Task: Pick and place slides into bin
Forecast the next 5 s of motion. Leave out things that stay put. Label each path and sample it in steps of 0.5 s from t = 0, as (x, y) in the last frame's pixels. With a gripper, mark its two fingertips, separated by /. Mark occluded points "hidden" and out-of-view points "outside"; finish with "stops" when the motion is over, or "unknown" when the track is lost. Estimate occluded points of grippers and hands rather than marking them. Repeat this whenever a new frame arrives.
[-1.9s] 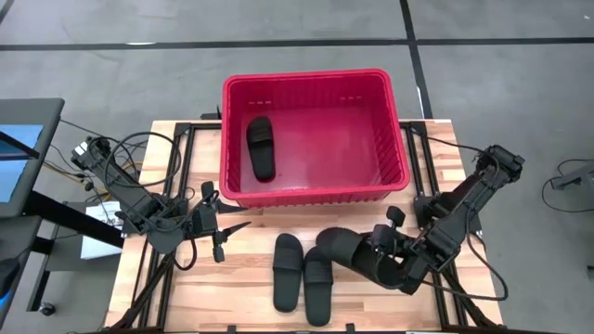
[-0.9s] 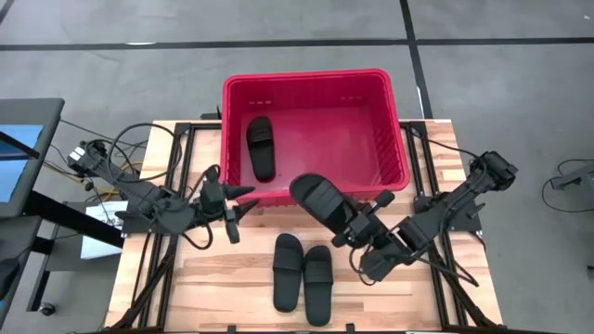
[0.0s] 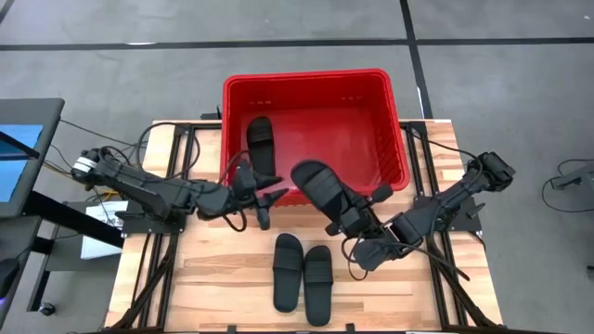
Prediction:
black slide sandal: (324, 192) (325, 198) (325, 199) (325, 200) (325, 200) (325, 200) (323, 197) (319, 196) (312, 193) (296, 178) (273, 152)
robot's left gripper: (284, 178)/(288, 187) (288, 174)/(291, 183) (289, 173)/(292, 181) (290, 169)/(293, 175) (301, 177)/(305, 183) (306, 181)/(306, 183) (306, 178)/(306, 180) (298, 173)/(298, 174) (290, 174)/(291, 175) (272, 159)/(273, 161) (250, 130)/(251, 132)
robot's right gripper: (339, 183)/(339, 183) (340, 191)/(340, 191) (340, 192)/(340, 192) (340, 191)/(340, 191) (340, 192)/(340, 192) (340, 192)/(340, 192) (339, 192)/(340, 191) (337, 194)/(343, 188) (336, 200)/(346, 188) (355, 203)/(361, 188) (364, 235)/(364, 224)

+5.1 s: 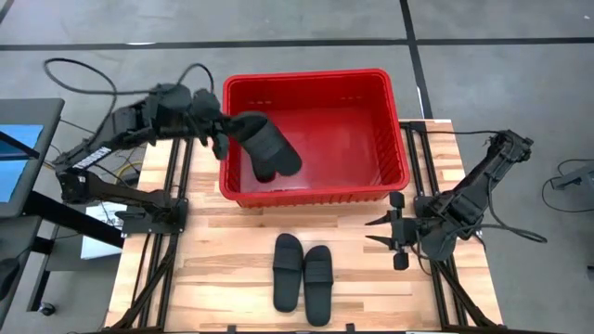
black slide sandal: (267, 144) (254, 137) (259, 138) (258, 142) (257, 146) (255, 150) stops
robot's left gripper: (244, 123)/(245, 124) (239, 113)/(240, 114) (249, 107)/(250, 108) (249, 114)/(249, 115) (251, 117)/(251, 118) (251, 123)/(251, 124) (252, 130)/(252, 131) stops
robot's right gripper: (365, 235)/(365, 225) (361, 226)/(362, 217) (357, 214)/(359, 206) stops

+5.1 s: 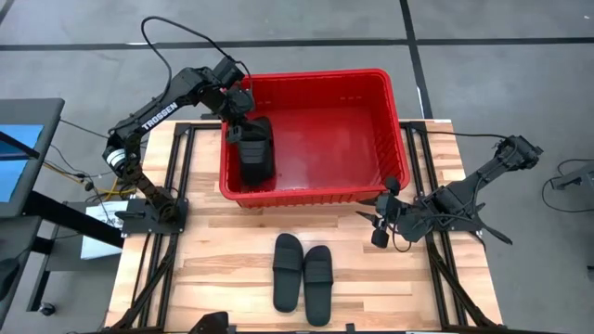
robot's left gripper: (250, 128)/(250, 130) (253, 124)/(253, 125) (250, 126)/(250, 128) (250, 122)/(250, 125) (249, 119)/(250, 125) (247, 115)/(248, 124) (242, 105)/(244, 114) (253, 80)/(257, 89) (254, 90)/(256, 101) (250, 132)/(252, 144) (259, 173)/(260, 186)

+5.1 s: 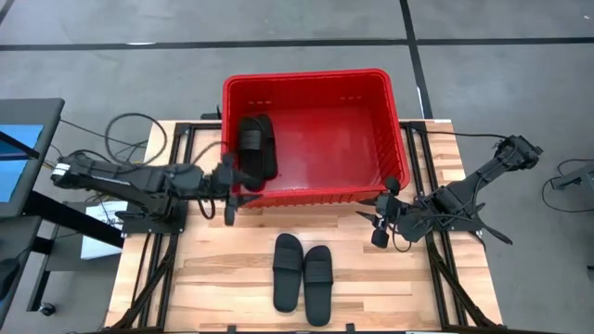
robot's left gripper: (261, 181)/(263, 193) (261, 212)/(260, 225) (258, 217)/(257, 229) (260, 221)/(257, 234) stops
robot's right gripper: (356, 211)/(358, 202) (353, 211)/(356, 203) (351, 211)/(354, 204) (346, 236)/(347, 228) (337, 269)/(339, 260) (331, 286)/(333, 272) (332, 283)/(335, 268) (328, 282)/(331, 267) (327, 278)/(330, 265) (325, 271)/(327, 264) (323, 272)/(323, 272)

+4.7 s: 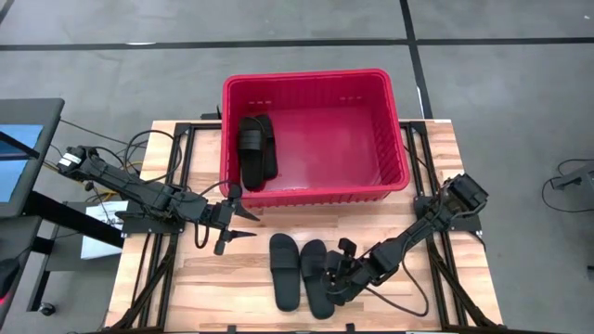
black slide sandal: (317, 279) (317, 279) (323, 280) (327, 277) (331, 273) (331, 245) (324, 168) (327, 122) (324, 116) (319, 124) (324, 127)
robot's right gripper: (323, 271)/(324, 270) (323, 272)/(323, 272) (330, 268)/(330, 268) (331, 270)/(331, 270) (334, 265)/(334, 265) (335, 223)/(335, 223) (332, 147)/(332, 147) (337, 103)/(337, 103) (333, 97)/(333, 97) (328, 108)/(328, 108) (333, 113)/(333, 113)

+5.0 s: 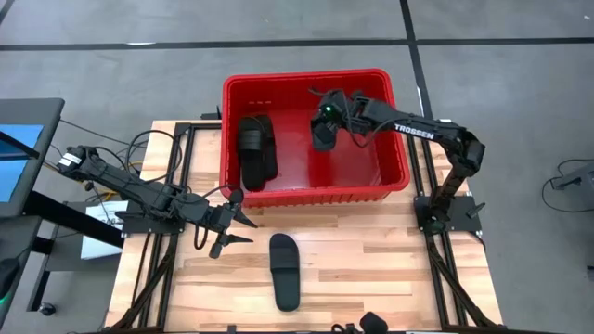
black slide sandal: (324, 127) (328, 130) (328, 132) (328, 132) (327, 132) (328, 134) (330, 144) stops
robot's right gripper: (333, 113)/(333, 113) (335, 118)/(335, 118) (335, 119)/(335, 119) (335, 119)/(335, 119) (334, 118)/(334, 118) (335, 121)/(335, 121) (339, 132)/(339, 132) (338, 136)/(338, 136) (336, 139)/(341, 135) (332, 135)/(339, 128) (336, 124)/(342, 116)

